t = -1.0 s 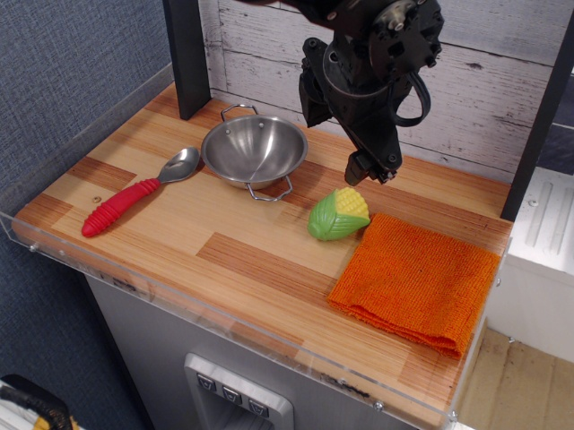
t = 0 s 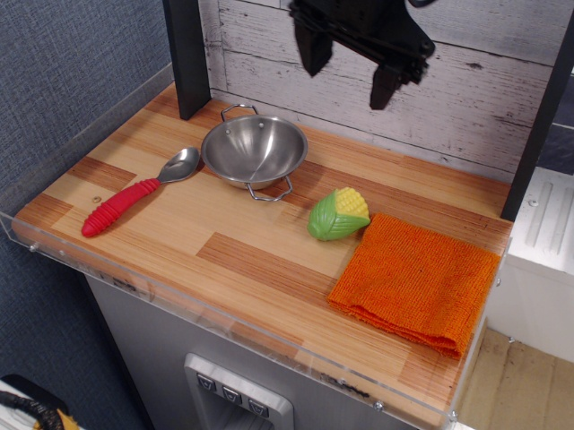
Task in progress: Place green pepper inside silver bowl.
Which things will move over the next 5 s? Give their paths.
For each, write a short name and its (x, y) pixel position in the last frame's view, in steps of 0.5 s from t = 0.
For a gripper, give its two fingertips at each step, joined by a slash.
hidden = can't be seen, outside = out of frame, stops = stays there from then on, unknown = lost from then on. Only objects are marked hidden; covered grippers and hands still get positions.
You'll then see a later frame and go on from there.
green and yellow toy corn: (338, 215) (338, 215) (338, 215) (336, 214) (326, 208) (323, 206) (321, 205) (337, 159) (353, 114) (305, 94) (263, 82)
black robot gripper: (312, 74)/(377, 107) (303, 112)/(359, 149) (294, 150)/(341, 190) (296, 186)/(339, 225) (289, 209)/(332, 245) (292, 213)/(326, 242) (291, 213)/(325, 242) (307, 168)/(344, 196) (323, 123)/(364, 150) (275, 106)/(317, 129) (233, 94)/(276, 114)

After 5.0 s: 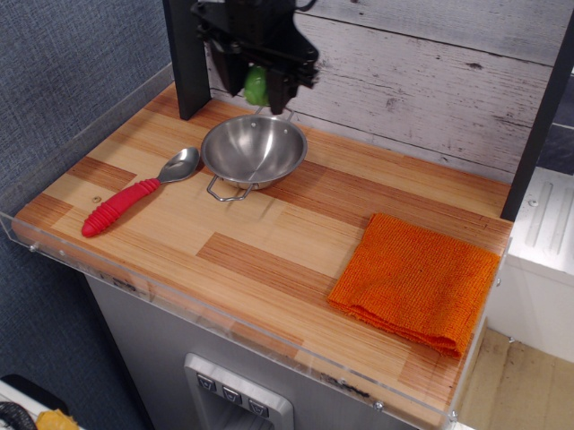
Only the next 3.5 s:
green and yellow toy corn: (263, 82) (237, 122) (231, 151) (231, 162) (242, 168) stops
black robot gripper: (233, 94)/(276, 114) (208, 136)/(249, 153) (201, 164)/(240, 181) (199, 174)/(240, 192) (193, 174)/(243, 197) (200, 156)/(253, 179) (225, 66)/(287, 87) (242, 61)/(306, 85)

